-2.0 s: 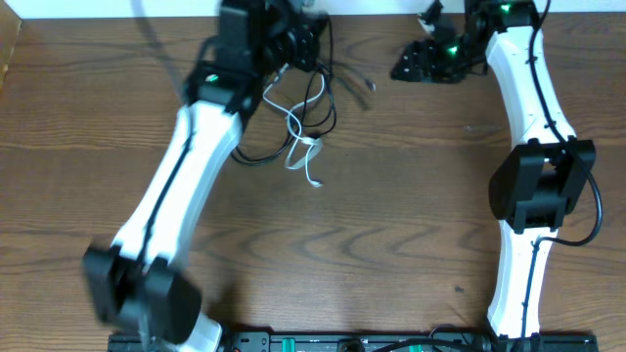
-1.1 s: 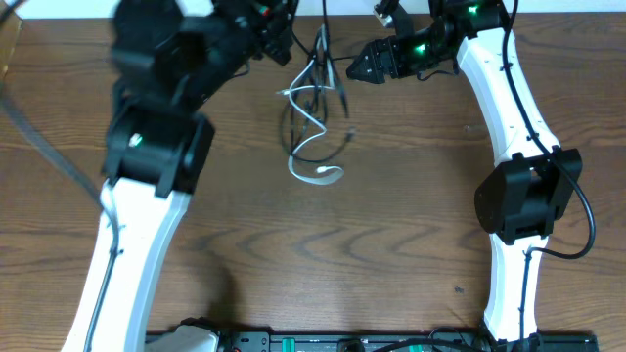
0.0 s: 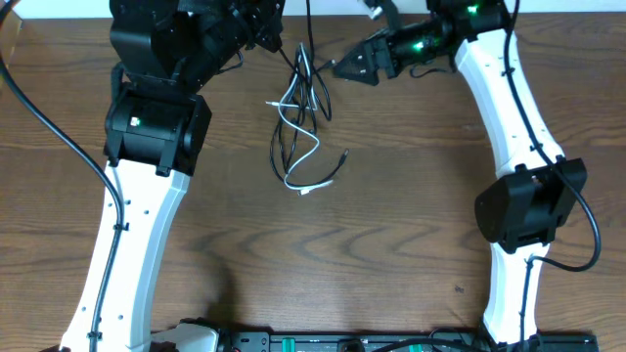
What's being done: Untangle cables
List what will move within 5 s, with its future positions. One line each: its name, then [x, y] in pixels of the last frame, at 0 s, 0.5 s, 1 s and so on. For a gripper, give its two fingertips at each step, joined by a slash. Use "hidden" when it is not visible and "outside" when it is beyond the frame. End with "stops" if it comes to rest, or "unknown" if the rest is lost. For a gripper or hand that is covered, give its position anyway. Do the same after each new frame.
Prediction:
white cable: [301, 121] [297, 137] [302, 135] [310, 125] [340, 110] [381, 100] [358, 117] [295, 158] [278, 140] [300, 119] [325, 156]
long black cable: [306, 110] [304, 115] [306, 117] [313, 108] [335, 92] [359, 79] [319, 100] [278, 123] [279, 102] [307, 90] [336, 121]
short black cable: [299, 117] [296, 125] [299, 124] [306, 119] [332, 109] [371, 101] [354, 111] [276, 132] [257, 112] [290, 95] [322, 132]
robot's left gripper: outside outside outside outside outside outside [146, 55]/[148, 54] [183, 63]/[185, 62] outside outside [312, 18]/[314, 19]
robot's right gripper: [332, 73]/[347, 61] [309, 87]/[320, 74] [298, 100]/[311, 90] [312, 100]/[315, 99] [355, 82]/[355, 82] [393, 71]/[393, 71] [414, 74]/[416, 74] [413, 69]/[424, 68] [369, 78]/[393, 72] [377, 74]/[403, 68] [376, 74]/[404, 68]

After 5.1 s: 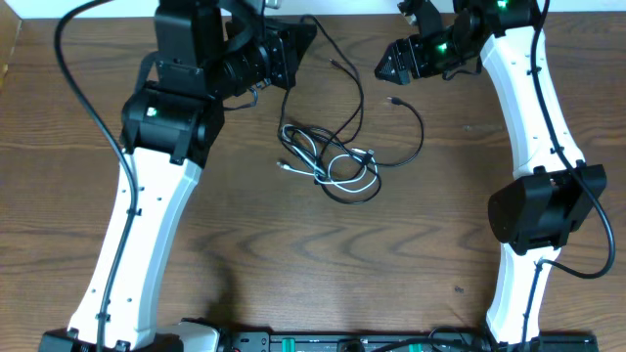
white cable: [330, 163] [329, 164] [325, 165] [322, 165] [322, 166] [322, 166] [322, 167] [322, 170] [322, 172] stops
long black cable: [342, 127] [344, 132] [339, 133] [335, 135] [329, 135] [326, 135] [329, 139] [325, 146] [321, 152] [320, 155] [320, 149]
short black cable: [329, 140] [328, 140] [325, 141] [322, 143] [319, 143] [317, 143] [316, 145] [314, 148] [311, 152] [310, 154] [308, 156]
robot's left gripper: [311, 30]/[312, 30] [314, 63]/[316, 63] [292, 83]/[316, 86] [262, 93]/[300, 96] [233, 95]/[272, 95] [223, 94]/[261, 93] [255, 120]/[287, 121] [277, 129]/[297, 129] [272, 143]/[292, 144] [275, 142]/[295, 146] [285, 135]/[287, 135]
robot's right gripper: [376, 74]/[404, 68] [376, 74]/[404, 68] [376, 74]/[404, 68] [379, 74]/[409, 69] [369, 78]/[400, 72] [348, 90]/[379, 81] [359, 84]/[394, 78] [365, 82]/[403, 77] stops

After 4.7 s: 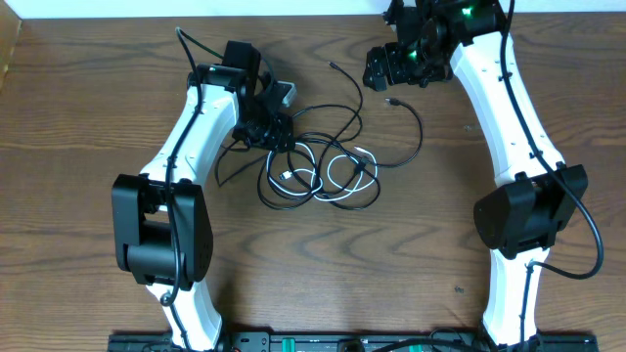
white cable: [322, 175] [319, 175] [302, 175] [297, 164] [306, 154] [311, 155] stops
long black cable: [321, 154] [319, 145] [305, 139] [304, 126] [313, 114] [316, 116] [323, 126] [328, 133] [325, 133] stops
short black cable: [310, 154] [306, 156] [290, 163] [280, 147] [280, 126] [278, 121] [286, 126] [290, 131] stops
robot's left gripper: [278, 143]/[293, 147] [284, 111]/[286, 112] [272, 48]/[274, 49] [273, 20]/[276, 21] outside outside [335, 30]/[368, 23] [314, 97]/[353, 106] [290, 71]/[329, 79] [279, 66]/[319, 74] [279, 66]/[319, 74]
robot's right gripper: [365, 81]/[403, 76] [365, 81]/[403, 76] [358, 75]/[393, 70] [333, 63]/[360, 55] [331, 67]/[357, 58] [344, 64]/[372, 54] [367, 60]/[397, 53] [370, 61]/[401, 54] [350, 73]/[375, 57] [360, 104]/[372, 81] [346, 111]/[351, 83]

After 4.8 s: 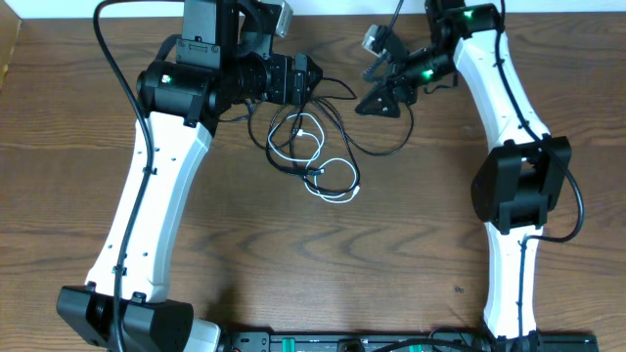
white cable: [313, 159] [313, 159] [315, 163] [323, 166] [332, 164] [332, 164] [332, 164] [332, 165] [332, 166] [311, 170] [305, 173]
long black cable: [323, 132] [323, 132] [329, 125] [352, 116] [375, 118] [377, 114] [379, 112] [379, 113] [379, 113] [371, 109] [372, 112]
short black cable: [288, 132] [288, 132] [290, 132] [307, 128] [327, 121] [327, 121] [327, 121] [326, 122] [321, 123] [300, 119] [279, 118]
robot's left gripper: [279, 66]/[319, 74] [279, 66]/[319, 74] [278, 62]/[318, 69] [231, 45]/[274, 47] [242, 69]/[283, 69] [301, 92]/[337, 97] [334, 101]/[363, 111] [338, 111]/[353, 117] [336, 121]/[337, 121] [286, 64]/[288, 65] [222, 44]/[224, 44]
robot's right gripper: [355, 110]/[363, 81] [337, 95]/[343, 70] [342, 70]/[342, 70] [414, 54]/[414, 54] [440, 81]/[440, 81] [442, 92]/[442, 92] [442, 91]/[442, 91] [442, 91]/[442, 91] [443, 91]/[443, 91] [446, 90]/[446, 90] [452, 89]/[452, 89]

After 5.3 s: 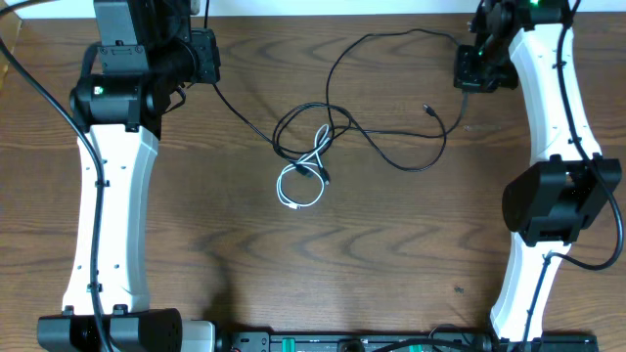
long black cable: [372, 112] [379, 117] [389, 119] stops
short black cable: [268, 119] [265, 118] [265, 114] [277, 105] [280, 97] [277, 96] [255, 100] [231, 123] [194, 142] [177, 156] [179, 157]
robot's left gripper: [210, 42]/[212, 42] [182, 33]/[184, 33] [188, 23]/[190, 24] outside outside outside outside [128, 51]/[129, 50] [45, 93]/[47, 91] [31, 99]/[33, 97] [57, 105]/[58, 103]
robot's right gripper: [467, 89]/[467, 89] [502, 86]/[502, 86] [500, 79]/[540, 89] [452, 64]/[484, 68] [398, 71]/[430, 70] [345, 91]/[375, 86] [327, 114]/[354, 108] [327, 123]/[351, 118] [307, 137]/[337, 126] [305, 131]/[341, 128] [282, 141]/[330, 140]

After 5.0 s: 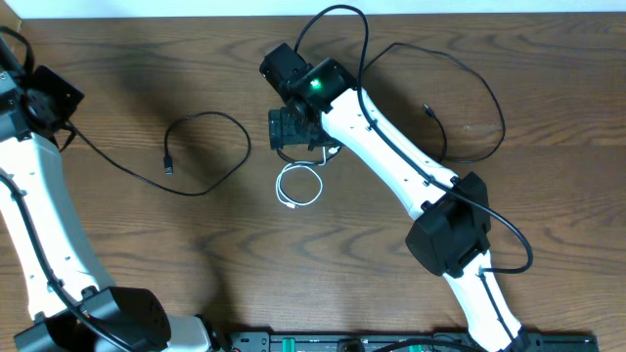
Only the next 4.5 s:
long black cable: [389, 119] [389, 119] [389, 119] [389, 119] [389, 119] [389, 119] [389, 119] [389, 119] [412, 112] [408, 116]
short black cable: [179, 157] [189, 136] [204, 106] [206, 99] [207, 96] [208, 97] [267, 83] [325, 68] hidden [592, 95]
robot's left gripper: [57, 105]/[58, 103] [140, 52]/[141, 51] outside outside outside outside [174, 4]/outside [164, 32]/[186, 12] stops
robot's right gripper: [282, 141]/[330, 140] [261, 133]/[303, 120] [249, 132]/[265, 96] [236, 128]/[245, 90] [223, 121]/[230, 97] [221, 111]/[221, 111] [260, 74]/[260, 74] outside outside outside

